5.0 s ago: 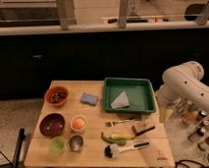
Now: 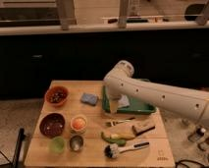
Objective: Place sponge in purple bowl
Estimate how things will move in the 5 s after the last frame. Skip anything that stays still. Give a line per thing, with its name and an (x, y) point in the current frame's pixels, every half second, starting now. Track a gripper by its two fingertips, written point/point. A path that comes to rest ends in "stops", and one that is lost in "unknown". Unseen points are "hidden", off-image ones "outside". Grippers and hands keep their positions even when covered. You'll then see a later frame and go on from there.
robot's right gripper: (113, 111)/(108, 90) (108, 110)/(103, 89) (104, 110)/(99, 89) (101, 110)/(96, 89) (98, 109)/(94, 88) (96, 107)/(92, 88) (95, 107)/(90, 86) (92, 106)/(88, 87) (91, 105)/(86, 89) (91, 106)/(85, 88) (90, 106)/(84, 87)

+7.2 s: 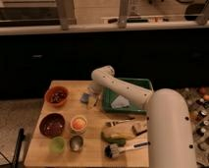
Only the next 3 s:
blue sponge: (89, 99) (89, 99) (89, 99) (88, 98) (87, 96) (86, 95) (85, 94)
robot's right gripper: (89, 107)/(88, 90) (90, 108)/(89, 92) (90, 104)/(90, 97) (90, 101)/(90, 100) (89, 97)/(89, 96) (88, 95)/(88, 94) (86, 95)/(86, 94)

